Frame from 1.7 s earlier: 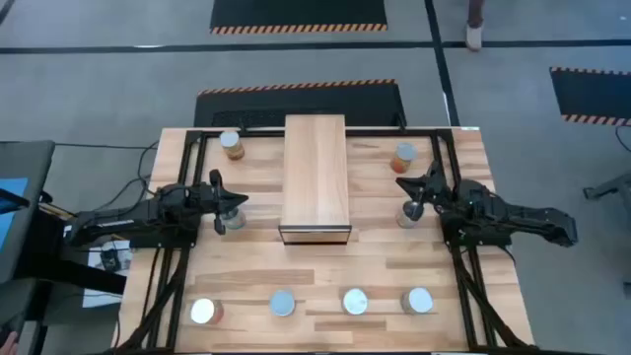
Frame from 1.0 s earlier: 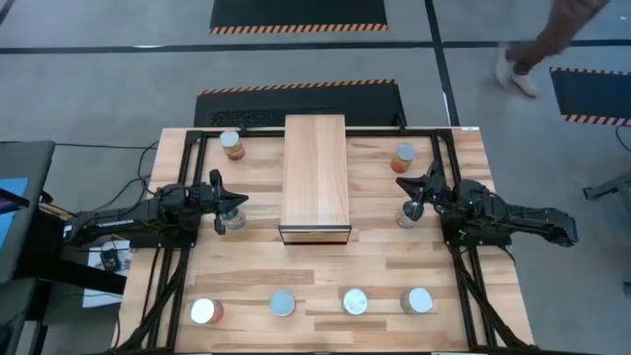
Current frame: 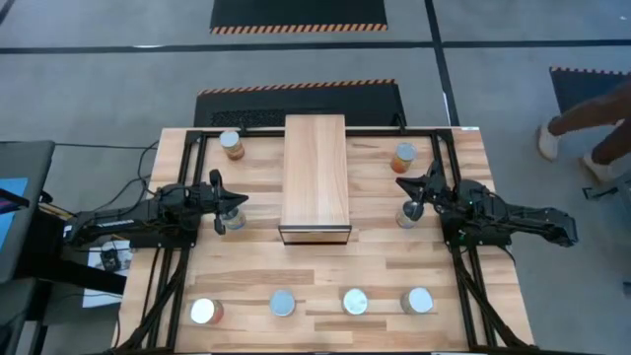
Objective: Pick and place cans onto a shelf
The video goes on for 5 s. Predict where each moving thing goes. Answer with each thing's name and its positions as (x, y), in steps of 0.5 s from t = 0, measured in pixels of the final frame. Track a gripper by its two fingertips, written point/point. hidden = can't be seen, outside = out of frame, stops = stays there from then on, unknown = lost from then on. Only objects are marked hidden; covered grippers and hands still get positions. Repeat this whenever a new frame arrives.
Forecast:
can with blue and red label: (233, 216) (233, 216) (233, 216) (233, 216) (233, 216) (233, 216) (233, 216) (254, 184) (284, 122) (293, 115) (297, 118)
robot's left gripper: (249, 198)/(249, 198) (249, 198)/(249, 198) (244, 184)/(244, 184) (255, 205)/(255, 205) (236, 217)/(237, 218) (236, 213)/(240, 220) (238, 216)/(238, 216) (249, 187)/(249, 187) (275, 125)/(275, 125) (288, 115)/(288, 115) (294, 119)/(294, 119)

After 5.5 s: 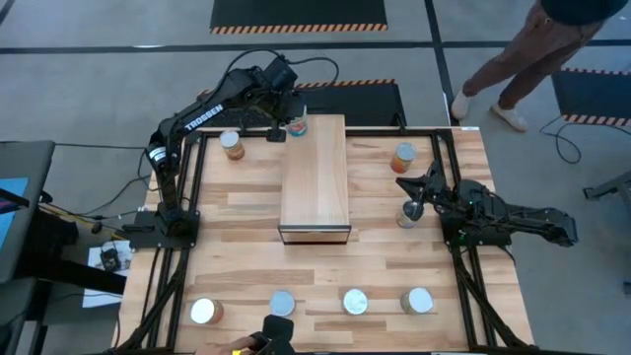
robot's left gripper: (294, 118)/(294, 119) (295, 116)/(295, 121) (296, 142)/(296, 142) (291, 171)/(291, 171) (274, 192)/(274, 192) stops
robot's right gripper: (396, 181)/(397, 179) (396, 181)/(397, 179) (396, 181)/(397, 179) (396, 181)/(397, 179) (396, 181)/(397, 179) (396, 181)/(397, 178) (404, 165)/(405, 164) (399, 155)/(400, 154) (397, 153)/(402, 151) (394, 157)/(401, 152) (397, 170)/(401, 167)

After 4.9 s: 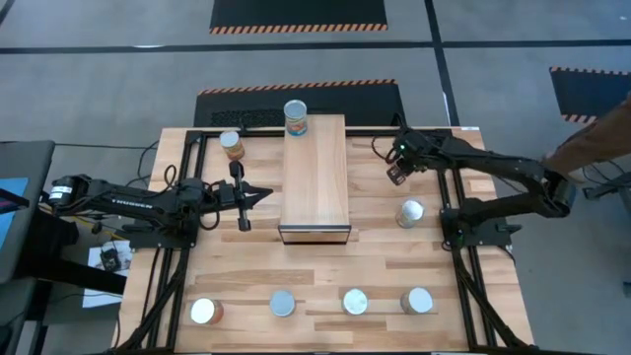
can with blue and red label: (417, 301) (417, 301) (417, 301) (417, 301) (414, 297) (406, 283) (389, 233) (362, 165) (332, 127) (326, 117) (325, 117)
robot's right gripper: (399, 164)/(405, 159) (389, 207)/(390, 206) (414, 291)/(415, 288) (421, 312)/(424, 300) (413, 315)/(416, 304) (402, 296)/(402, 295) (399, 246)/(399, 246) (368, 161)/(368, 161) (334, 132)/(334, 132) (331, 124)/(331, 124) (329, 123)/(329, 123)

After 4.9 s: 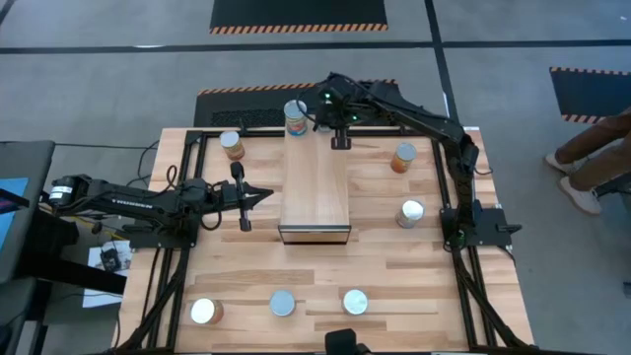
can with orange label: (403, 158) (403, 158) (403, 158) (403, 158) (403, 158) (403, 158) (403, 158) (403, 158) (403, 158) (403, 161) (403, 180)
robot's right gripper: (328, 123)/(328, 122) (328, 123)/(328, 120) (324, 122)/(324, 118) (343, 124)/(343, 124) (335, 120)/(335, 119) (335, 117)/(335, 117) (352, 133)/(352, 133) (399, 153)/(401, 152) (398, 159)/(404, 152) (398, 155)/(401, 152) (404, 167)/(404, 167)

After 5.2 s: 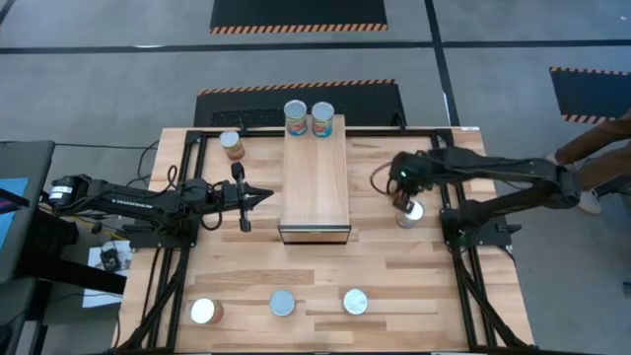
can with orange label: (403, 187) (375, 184) (343, 166) (330, 149) (327, 145) (326, 142) stops
robot's right gripper: (399, 186)/(399, 186) (387, 190)/(388, 190) (347, 171)/(347, 171) (331, 152)/(331, 152) (326, 150)/(326, 149) (325, 147)/(325, 146) (323, 142)/(323, 138) (337, 151)/(337, 150) (339, 147)/(339, 146) (340, 149)/(340, 148) (346, 152)/(346, 152)

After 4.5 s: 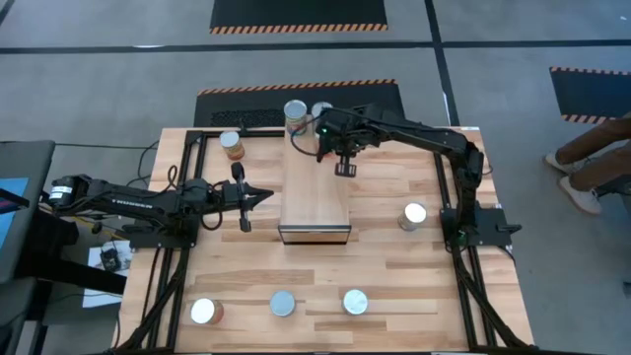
robot's left gripper: (274, 193)/(274, 193) (274, 193)/(274, 193) (274, 193)/(274, 193) (275, 196)/(275, 196) (275, 199)/(275, 199) (272, 200)/(272, 200) (248, 236)/(248, 236) (233, 293)/(233, 293) (213, 320)/(214, 321) (207, 316)/(210, 326) (210, 313)/(214, 322)
robot's right gripper: (340, 149)/(340, 148) (346, 152)/(346, 152) (354, 163)/(354, 162) (348, 169)/(349, 167) (343, 168)/(343, 168) (363, 169)/(363, 169) (366, 168)/(366, 168) (365, 169)/(366, 169) (367, 164)/(367, 163) (365, 169)/(365, 169) (365, 170)/(365, 169)

